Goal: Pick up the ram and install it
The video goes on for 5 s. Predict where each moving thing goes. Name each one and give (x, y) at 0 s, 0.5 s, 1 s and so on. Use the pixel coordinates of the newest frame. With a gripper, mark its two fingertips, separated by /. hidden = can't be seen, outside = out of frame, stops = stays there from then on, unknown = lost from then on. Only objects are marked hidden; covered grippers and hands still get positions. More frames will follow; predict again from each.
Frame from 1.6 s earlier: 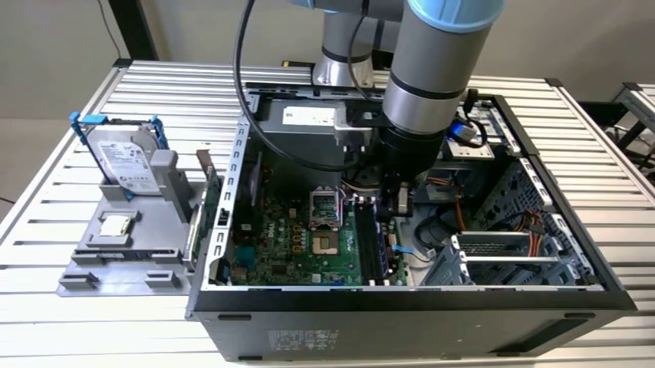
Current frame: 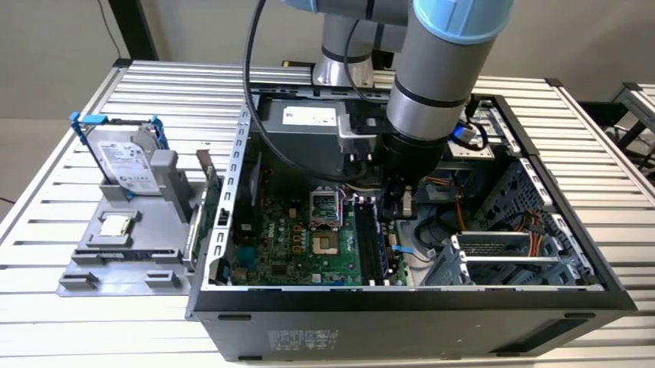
gripper: (384, 220)/(384, 220) (384, 222)/(384, 222) (384, 226)/(384, 226) (384, 230)/(384, 230) (383, 233)/(383, 233) (385, 228)/(385, 228) (388, 220)/(388, 220) (391, 211)/(391, 211) (395, 200)/(395, 200) (397, 194)/(397, 194) (397, 194)/(397, 194)

